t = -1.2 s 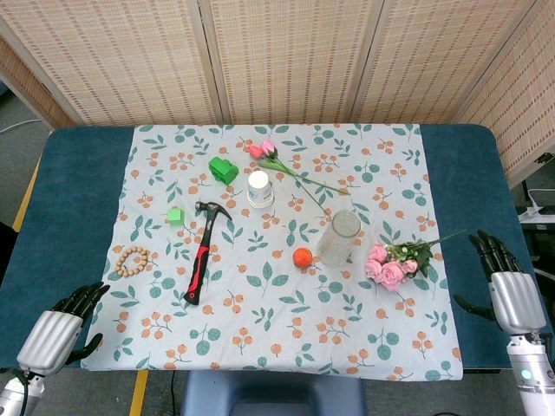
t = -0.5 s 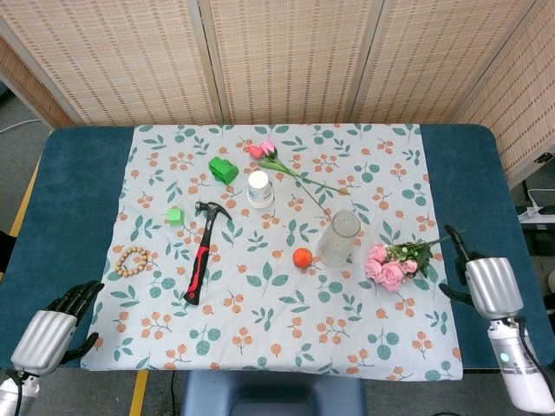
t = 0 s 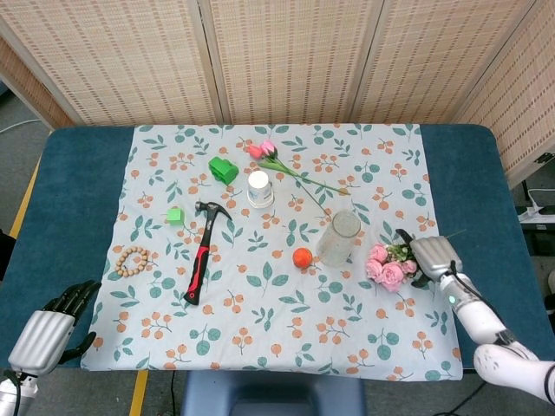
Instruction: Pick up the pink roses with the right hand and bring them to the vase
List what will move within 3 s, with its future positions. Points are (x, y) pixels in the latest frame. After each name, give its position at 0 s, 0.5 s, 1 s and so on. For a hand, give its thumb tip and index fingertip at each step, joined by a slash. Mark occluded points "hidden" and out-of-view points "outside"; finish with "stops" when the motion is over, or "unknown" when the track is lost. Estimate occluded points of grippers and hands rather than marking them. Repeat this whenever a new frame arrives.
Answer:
pink rose bouquet: (400, 263) (392, 261) (402, 246) (385, 241) (359, 222) (364, 219) (366, 222)
right robot hand: (413, 283)/(398, 231) (399, 276)/(387, 242) (409, 253)/(401, 222) (395, 244)/(352, 214) (370, 235)/(321, 205) (372, 233)/(329, 204) (374, 241)/(341, 212)

